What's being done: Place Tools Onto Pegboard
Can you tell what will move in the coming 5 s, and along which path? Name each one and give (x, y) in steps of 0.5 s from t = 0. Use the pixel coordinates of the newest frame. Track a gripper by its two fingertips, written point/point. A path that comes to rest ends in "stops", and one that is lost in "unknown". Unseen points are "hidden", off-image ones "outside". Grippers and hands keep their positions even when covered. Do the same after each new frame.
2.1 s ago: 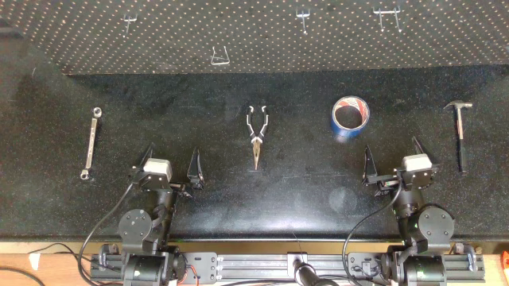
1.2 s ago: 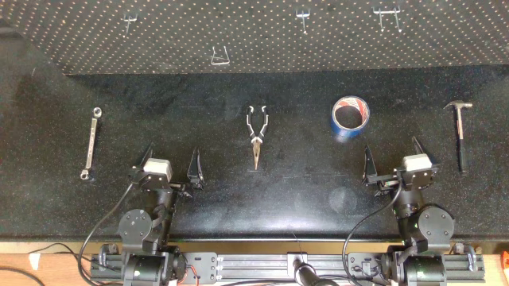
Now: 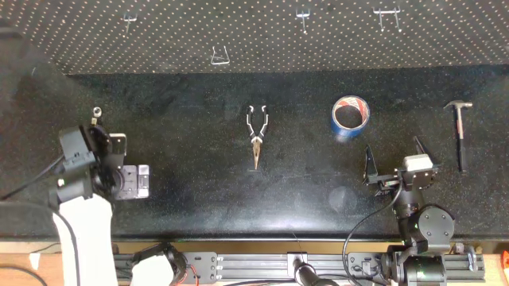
silver ring wrench: (91, 143) (91, 143) (91, 143) (83, 140) (59, 122) (109, 94) (130, 79) (131, 73) (133, 68) (139, 56) (143, 49)
robot's left gripper: (95, 183)/(138, 182) (55, 158)/(93, 154) (77, 138)/(111, 139) (96, 140)/(97, 140) (43, 120)/(43, 120) (126, 89)/(127, 89) (136, 67)/(137, 67) (130, 68)/(131, 68) (131, 68)/(132, 68) (135, 63)/(136, 63) (110, 94)/(157, 91)

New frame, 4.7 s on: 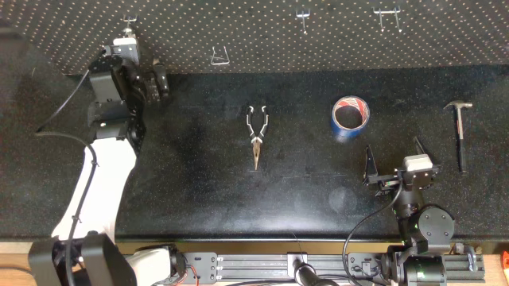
robot's left gripper: (117, 70)/(157, 66) (118, 106)/(164, 103) (218, 132)/(257, 129) (238, 121)/(274, 117) (240, 119)/(275, 116) (242, 118)/(274, 117) (248, 118)/(268, 117) (249, 118)/(268, 117) (249, 118)/(268, 117) (231, 108)/(252, 105) (204, 40)/(229, 40)

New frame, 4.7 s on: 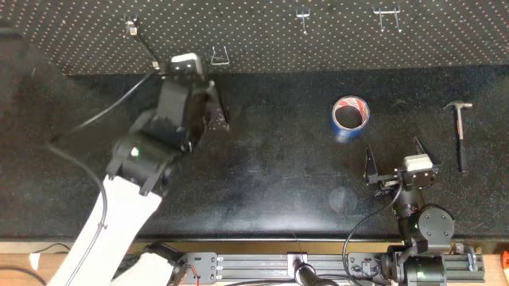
robot's left gripper: (198, 95)/(221, 90) (198, 38)/(223, 39) (196, 26)/(221, 26) (208, 42)/(230, 43) (206, 45)/(229, 45) (202, 33)/(233, 33) (164, 58)/(210, 57) (126, 126)/(168, 120) (133, 146)/(174, 141) (137, 148)/(177, 144) (137, 148)/(178, 144)
robot's right gripper: (369, 142)/(412, 136) (369, 142)/(412, 136) (369, 142)/(412, 136) (369, 142)/(412, 136) (369, 142)/(412, 136) (369, 142)/(412, 136) (369, 142)/(412, 136) (369, 142)/(412, 136) (369, 142)/(412, 136) (369, 142)/(412, 136) (363, 143)/(400, 143)

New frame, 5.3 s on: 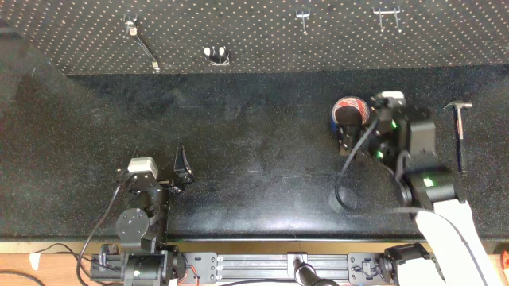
blue tape roll: (350, 117) (350, 117) (336, 85) (312, 31) (307, 30) (304, 29) stops
small claw hammer: (460, 133) (460, 133) (460, 133) (460, 133) (460, 133) (460, 133) (460, 133) hidden (460, 133) (460, 133) (466, 91)
robot's right gripper: (338, 121)/(375, 122) (321, 116)/(357, 114) (324, 97)/(325, 96) (291, 38)/(292, 37) (284, 28)/(286, 28) (280, 29)/(294, 24) (280, 82)/(321, 64) (429, 132)/(475, 143) (446, 147)/(485, 150) (456, 149)/(473, 149) (463, 104)/(465, 104)

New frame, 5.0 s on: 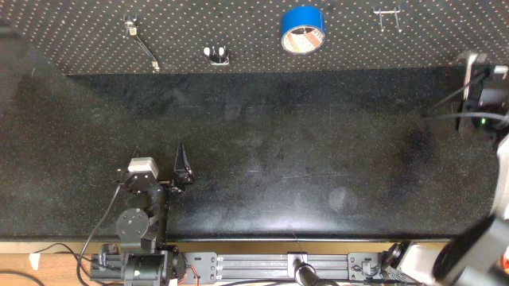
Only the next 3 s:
small claw hammer: (466, 91) (404, 55) (385, 47) (385, 38) (385, 34) stops
robot's right gripper: (463, 104)/(465, 104) (392, 62)/(393, 62) (378, 67)/(391, 67) (355, 111)/(391, 98) (367, 134)/(407, 129) (369, 142)/(412, 136) (369, 142)/(412, 136)

